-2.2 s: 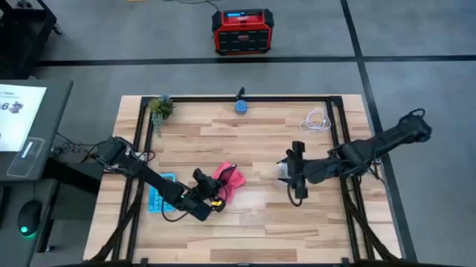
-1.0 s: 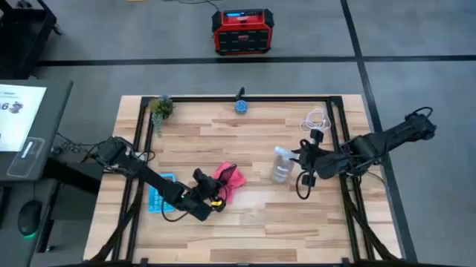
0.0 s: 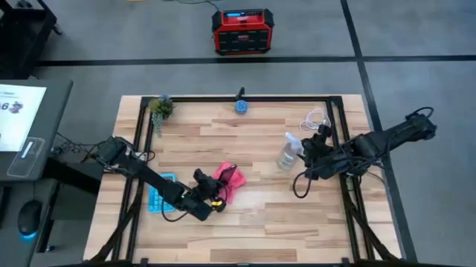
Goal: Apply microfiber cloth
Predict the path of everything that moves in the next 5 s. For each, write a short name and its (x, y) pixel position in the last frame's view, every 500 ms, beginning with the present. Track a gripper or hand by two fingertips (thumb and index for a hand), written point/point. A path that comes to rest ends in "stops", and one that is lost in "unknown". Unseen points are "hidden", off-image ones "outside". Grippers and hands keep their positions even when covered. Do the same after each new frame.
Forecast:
pink microfiber cloth: (228, 182) (231, 187) (231, 187) (230, 187) (226, 189) (222, 191) stops
black smartphone: (225, 177) (230, 181) (229, 182) (226, 185) (223, 188) (219, 189) (216, 190) (214, 188) (211, 187) (211, 183) (210, 179)
left gripper: (222, 179)/(225, 182) (225, 182)/(228, 186) (225, 182)/(227, 186) (225, 185)/(226, 189) (223, 187)/(223, 190) (219, 188)/(220, 191) (216, 188)/(217, 192) (213, 188)/(214, 192) (210, 188)/(210, 193) (209, 187)/(210, 191) (209, 185)/(210, 189)
right gripper: (300, 141)/(297, 154) (300, 138)/(297, 154) (280, 185)/(280, 201) (267, 195)/(265, 209) (260, 200)/(257, 214) (258, 202)/(254, 215) (254, 203)/(249, 216) (240, 201)/(237, 215) (226, 199)/(225, 214) (224, 198)/(223, 209) (222, 196)/(221, 204)

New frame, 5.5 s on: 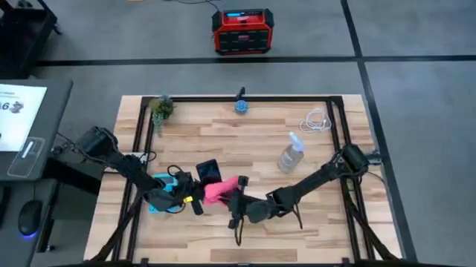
pink microfiber cloth: (221, 191) (226, 187) (228, 188) (224, 198) (232, 195) (229, 198) (221, 197) (220, 191) (221, 189) (221, 187) (218, 173)
black smartphone: (210, 176) (216, 182) (219, 187) (221, 186) (220, 192) (220, 192) (221, 189) (221, 190) (221, 193) stops
left gripper: (209, 183)/(210, 187) (216, 189)/(217, 193) (218, 193)/(219, 197) (219, 192)/(220, 196) (219, 197)/(220, 201) (219, 197)/(220, 201) (219, 195)/(220, 198) (219, 196)/(220, 199) stops
right gripper: (220, 195)/(219, 199) (227, 193)/(226, 197) (229, 194)/(228, 198) (227, 199)/(226, 202) (235, 192)/(233, 195) (232, 194)/(230, 197) (228, 192)/(226, 195) (229, 187)/(227, 190) (229, 187)/(228, 190) (230, 187)/(228, 190) (225, 179)/(224, 182)

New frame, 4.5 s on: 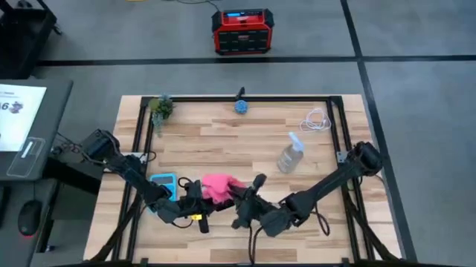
pink microfiber cloth: (221, 187) (218, 173) (215, 199) (217, 196) (220, 196) (223, 196) (230, 193) (243, 185) (239, 200) (234, 207) (240, 200)
right gripper: (230, 187)/(228, 190) (225, 179)/(224, 182) (223, 203)/(222, 206) (222, 203)/(221, 206) (225, 204)/(224, 206) (229, 204)/(228, 207) (236, 201)/(234, 204) (247, 193)/(245, 196) (242, 202)/(241, 205) (237, 202)/(236, 205) (245, 198)/(244, 201)

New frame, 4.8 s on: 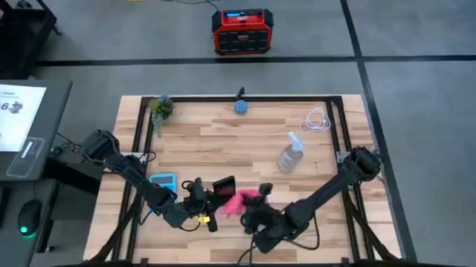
pink microfiber cloth: (238, 202) (244, 197) (237, 203) (232, 206) (233, 204) (247, 191) (245, 197) (242, 202) stops
black smartphone: (225, 191) (223, 193) (225, 190) (227, 189) (228, 190) (226, 196) (227, 202) (229, 207) (231, 209) (233, 207) (242, 196)
left gripper: (223, 196)/(224, 200) (222, 198)/(222, 202) (224, 194)/(225, 198) (225, 193)/(226, 197) (225, 194)/(227, 198) (226, 200)/(227, 203) (228, 205)/(229, 208) (230, 209)/(231, 213) (231, 211)/(232, 215) (229, 206)/(232, 213) (228, 206)/(230, 216)
right gripper: (244, 197)/(242, 200) (247, 199)/(245, 202) (240, 198)/(239, 201) (236, 199)/(235, 202) (239, 199)/(237, 202) (253, 196)/(251, 200) (247, 196)/(246, 205) (241, 196)/(241, 210) (235, 201)/(236, 212) (233, 203)/(233, 208) (241, 193)/(240, 197)

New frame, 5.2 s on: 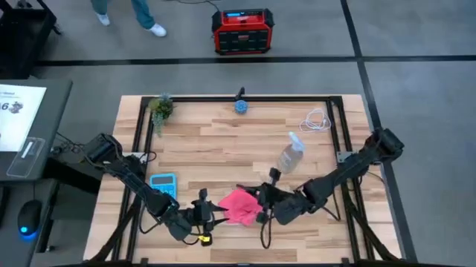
black smartphone: (248, 190) (243, 193) (239, 196) stops
left gripper: (228, 209)/(229, 219) (231, 208)/(233, 215) (234, 207)/(237, 212) (234, 205)/(238, 208) (229, 213)/(232, 215) (225, 221)/(228, 223) (233, 208)/(236, 210) (233, 205)/(236, 207) (233, 203)/(236, 205) (232, 200)/(235, 202) (229, 198)/(232, 200)
right gripper: (246, 188)/(245, 191) (242, 191)/(240, 194) (238, 194)/(236, 198) stops
human hand: outside outside outside (250, 58)/(244, 62) (344, 85)/(337, 89) (423, 91)/(415, 96) outside outside outside outside outside

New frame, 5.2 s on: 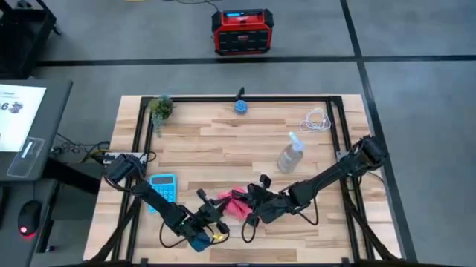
black smartphone: (240, 196) (240, 196) (240, 195) (240, 193) (241, 193) (241, 195) (247, 199) (256, 206) (260, 212) (255, 211) (250, 210)
left gripper: (228, 197)/(231, 199) (223, 221)/(225, 223) (231, 213)/(233, 216) (234, 201)/(236, 203) (234, 198)/(236, 201) (234, 199)/(236, 201) (236, 200)/(238, 202) (239, 204)/(241, 206) (242, 217)/(244, 220) (243, 214)/(245, 217) (244, 211)/(246, 214)
right gripper: (238, 194)/(237, 198) (238, 194)/(237, 198) (238, 194)/(236, 197) (238, 192)/(237, 195) (239, 191)/(237, 195) (239, 194)/(238, 198) (247, 198)/(246, 202) (260, 205)/(259, 208) (265, 211)/(264, 214) (258, 210)/(258, 213) (252, 208)/(252, 212)

